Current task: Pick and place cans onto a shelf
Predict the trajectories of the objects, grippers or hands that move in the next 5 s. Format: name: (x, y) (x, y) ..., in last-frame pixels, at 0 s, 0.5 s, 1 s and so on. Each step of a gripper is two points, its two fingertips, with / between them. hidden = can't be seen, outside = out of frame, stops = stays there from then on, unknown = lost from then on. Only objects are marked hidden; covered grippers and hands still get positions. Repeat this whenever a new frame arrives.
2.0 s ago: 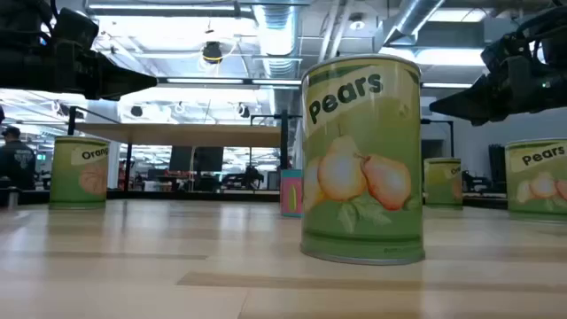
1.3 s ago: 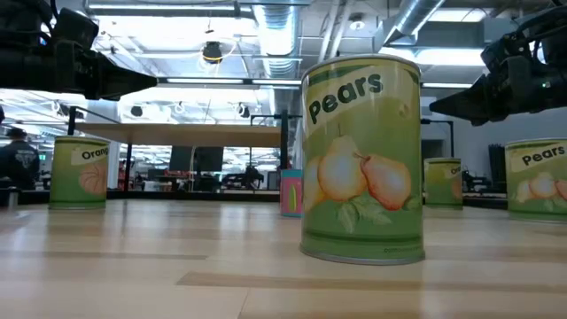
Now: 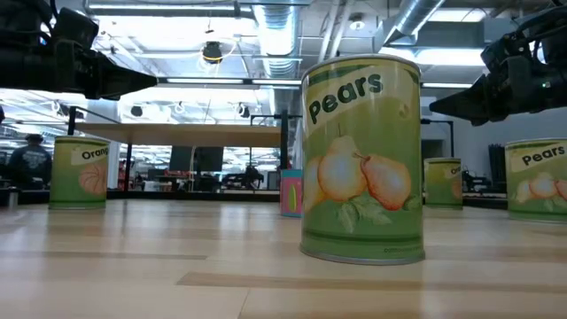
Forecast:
robot's left gripper: (157, 82)/(157, 82) (146, 34)/(146, 34) outside outside outside outside outside outside outside outside outside

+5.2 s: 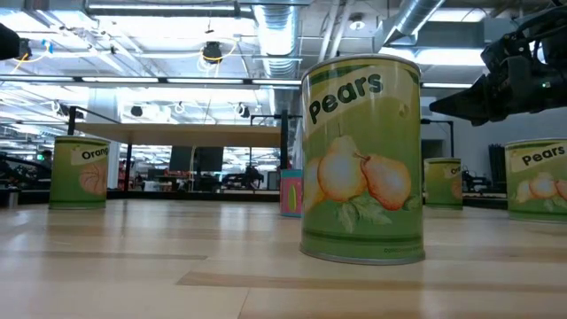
red mixed fruit can: hidden hidden (159, 27) (183, 50) (186, 80) (183, 106) (179, 110) (175, 114) stops
robot's left gripper: outside outside (157, 9)/(157, 9) (177, 40)/(177, 40) (180, 91)/(180, 91) (176, 92)/(176, 92) (174, 102)/(174, 102) (166, 101)/(166, 101) (165, 100)/(165, 100) (167, 100)/(167, 100) (168, 105)/(168, 105)

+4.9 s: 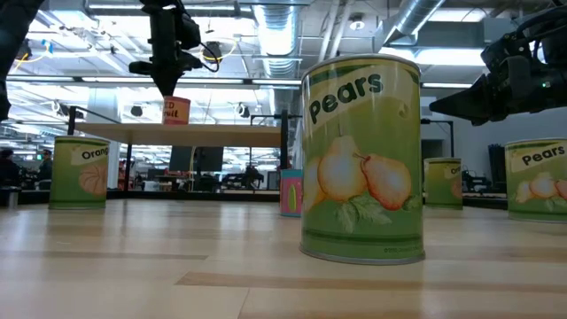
robot's left gripper: (169, 102)/(169, 102) (167, 109)/(168, 109) (161, 102)/(167, 102) (160, 65)/(165, 65) (169, 18)/(169, 18) (161, 45)/(161, 45) (165, 70)/(165, 70) (163, 47)/(163, 47) (163, 50)/(163, 50) stops
robot's right gripper: (430, 109)/(430, 109) (430, 109)/(429, 109) (430, 109)/(430, 109) (430, 109)/(430, 109) (430, 109)/(430, 109) (430, 109)/(429, 109) (430, 109)/(429, 109) (432, 54)/(432, 55) (434, 121)/(437, 122) (427, 146)/(434, 146) (422, 165)/(431, 164)

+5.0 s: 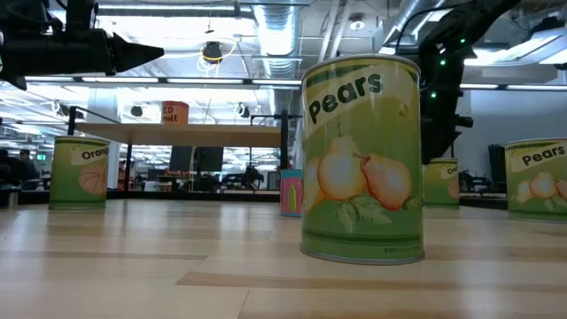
green oranges can: (440, 183) (433, 183) (421, 165) (366, 96) (294, 62) (255, 78) (234, 102) (228, 105) stops
robot's left gripper: (164, 52)/(164, 52) (165, 59)/(165, 59) (165, 60)/(165, 60) (165, 61)/(165, 61) stops
robot's right gripper: (422, 165)/(431, 164) (419, 163)/(420, 163) (417, 147)/(417, 147) (368, 66)/(368, 66) (299, 26)/(299, 26) (253, 64)/(253, 64) (244, 91)/(244, 91) (241, 88)/(241, 88) (241, 88)/(240, 85) (252, 51)/(252, 51) (248, 86)/(248, 86)

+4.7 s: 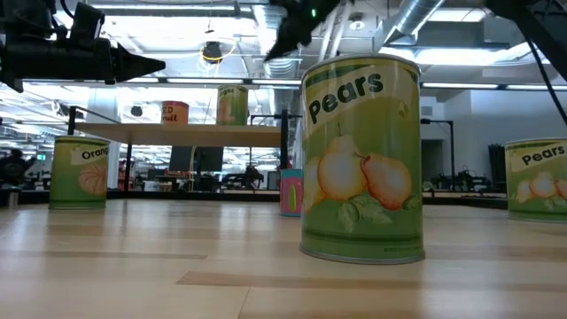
green oranges can: (232, 107) (232, 107) (232, 107) (214, 111) stops
robot's left gripper: (165, 65)/(165, 65) (165, 65)/(165, 65) (165, 64)/(165, 64) (165, 65)/(165, 65) (165, 62)/(165, 62) (181, 80)/(181, 80) (228, 71)/(231, 70) (260, 102)/(265, 103) (255, 117)/(256, 117) (248, 114)/(249, 114) (242, 121)/(243, 121)
robot's right gripper: (264, 68)/(264, 68) (247, 92)/(247, 92) (245, 107)/(246, 107) (238, 110)/(238, 110) (229, 98)/(229, 98) (268, 72)/(268, 72) (300, 59)/(300, 59) stops

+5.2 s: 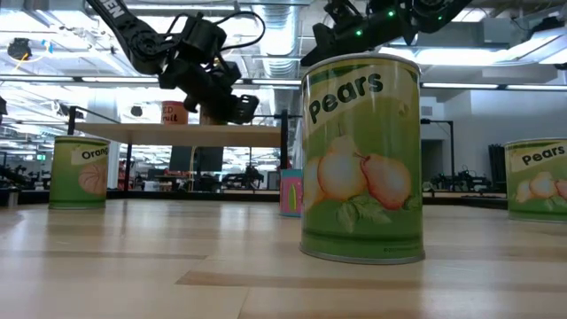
green oranges can: (214, 111) (214, 111) (214, 111) (220, 111) (226, 112) (229, 114) stops
robot's left gripper: (241, 121)/(241, 121) (243, 115)/(244, 116) (243, 108)/(243, 108) (263, 110)/(263, 110) (266, 99)/(266, 99) (266, 104)/(266, 104) (268, 117)/(269, 117) (271, 107)/(272, 107) (231, 63)/(231, 63) (220, 79)/(220, 80) (229, 92)/(228, 95)
robot's right gripper: (301, 62)/(301, 62) (301, 62)/(301, 62) (301, 61)/(301, 61) (301, 60)/(301, 60) (302, 64)/(302, 64) (303, 62)/(303, 62) (303, 62)/(303, 62) (305, 65)/(305, 65) (314, 50)/(314, 50) (306, 57)/(306, 57) (308, 64)/(308, 64)

